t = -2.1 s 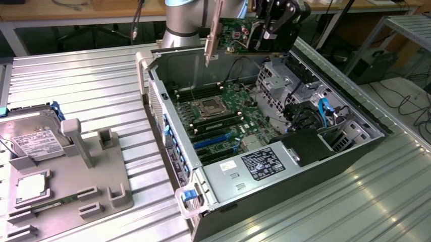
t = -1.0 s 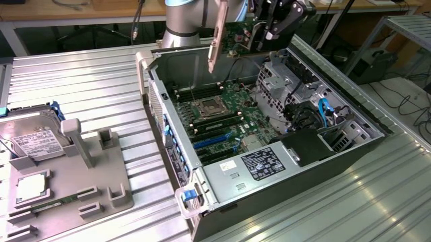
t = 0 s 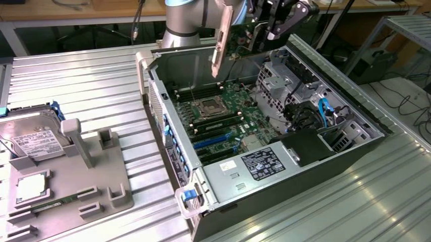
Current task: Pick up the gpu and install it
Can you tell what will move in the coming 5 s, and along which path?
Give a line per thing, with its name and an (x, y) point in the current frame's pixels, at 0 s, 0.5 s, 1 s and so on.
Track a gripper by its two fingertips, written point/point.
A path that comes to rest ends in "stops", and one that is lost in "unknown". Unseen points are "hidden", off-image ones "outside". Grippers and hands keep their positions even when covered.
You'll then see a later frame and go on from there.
green graphics card with metal bracket: (257, 37) (258, 38) (257, 40) (256, 42) (255, 44) (254, 46) (253, 48) (251, 51) (251, 53) stops
gripper: (256, 44)/(263, 50) (256, 44)/(263, 50) (256, 45)/(263, 50) (255, 48)/(261, 54) (254, 51)/(260, 56) (253, 53)/(259, 59) (253, 55)/(259, 60) (252, 57)/(259, 62) (252, 58)/(258, 64) stops

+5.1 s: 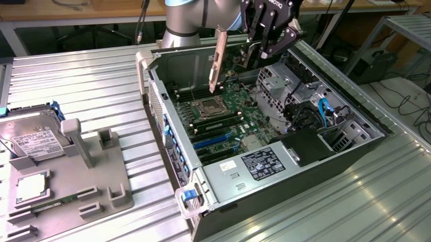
green graphics card with metal bracket: (250, 56) (250, 57) (249, 58) (249, 60) (247, 64) (246, 66) (245, 68) (244, 69) (244, 71) stops
gripper: (251, 61)/(257, 67) (251, 62)/(257, 68) (250, 63)/(256, 69) (250, 65)/(256, 71) (249, 68)/(254, 74) (248, 70)/(253, 76) (248, 72)/(253, 77) (247, 73)/(253, 78) (247, 74)/(252, 80) stops

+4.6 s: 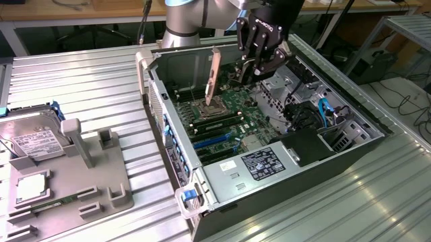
green graphics card with metal bracket: (243, 73) (243, 74) (242, 76) (241, 77) (241, 79) (240, 82) (238, 86) (235, 92) (233, 97) (232, 100) (231, 103)
gripper: (246, 76)/(251, 82) (246, 77)/(251, 83) (245, 78)/(251, 84) (245, 80)/(250, 86) (244, 82)/(249, 88) (244, 83)/(249, 89) (242, 88)/(247, 94) (240, 93)/(244, 99) (237, 100)/(241, 105) stops

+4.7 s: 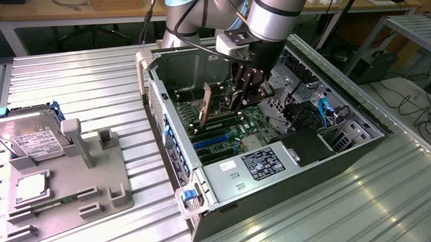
green graphics card with metal bracket: (231, 101) (230, 103) (230, 105) (229, 107) (229, 108) (227, 110) (224, 113) (221, 116) (219, 119) (217, 120) (215, 122)
gripper: (236, 102)/(240, 108) (236, 103)/(240, 109) (236, 104)/(240, 110) (235, 107)/(239, 112) (234, 109)/(238, 115) (231, 112)/(234, 118) (230, 114)/(233, 119) (226, 116)/(229, 122) (225, 119)/(229, 125) (222, 122)/(226, 128) (221, 124)/(224, 130)

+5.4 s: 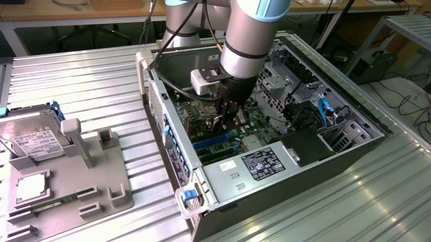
green graphics card with metal bracket: (214, 124) (212, 125) (211, 127) (209, 128) (210, 130) (210, 130) stops
gripper: (219, 125)/(222, 131) (218, 127)/(221, 132) (217, 128)/(220, 134) (215, 129)/(218, 135) (215, 131)/(218, 137) stops

